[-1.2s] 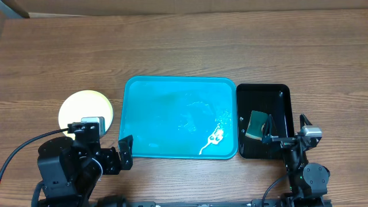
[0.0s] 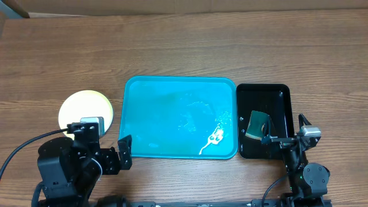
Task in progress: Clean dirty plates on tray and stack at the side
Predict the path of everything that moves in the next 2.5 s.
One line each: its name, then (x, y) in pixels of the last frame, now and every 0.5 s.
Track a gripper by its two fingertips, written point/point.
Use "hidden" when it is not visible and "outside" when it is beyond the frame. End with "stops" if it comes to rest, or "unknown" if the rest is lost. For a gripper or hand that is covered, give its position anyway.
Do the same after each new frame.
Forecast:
robot's left gripper: (95, 138)/(129, 137) (103, 126)/(136, 129) (107, 115)/(139, 119) (111, 120)/(141, 124) stops

